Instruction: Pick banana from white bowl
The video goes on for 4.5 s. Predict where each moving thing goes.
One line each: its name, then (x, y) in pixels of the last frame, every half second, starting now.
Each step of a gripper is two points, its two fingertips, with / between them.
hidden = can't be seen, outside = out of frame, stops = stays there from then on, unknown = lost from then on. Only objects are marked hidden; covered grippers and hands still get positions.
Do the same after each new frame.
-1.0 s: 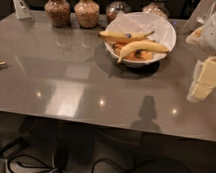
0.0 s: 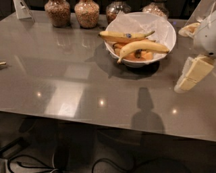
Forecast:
white robot gripper with cream fingers: (178, 90)/(180, 32) (164, 78)/(170, 24) (150, 65)/(161, 16) (149, 64)/(159, 16) (149, 59)/(159, 20) (148, 58)/(156, 24) (148, 56)/(154, 28) (147, 56)/(152, 32) (146, 56)/(151, 35) (147, 54)/(151, 39)

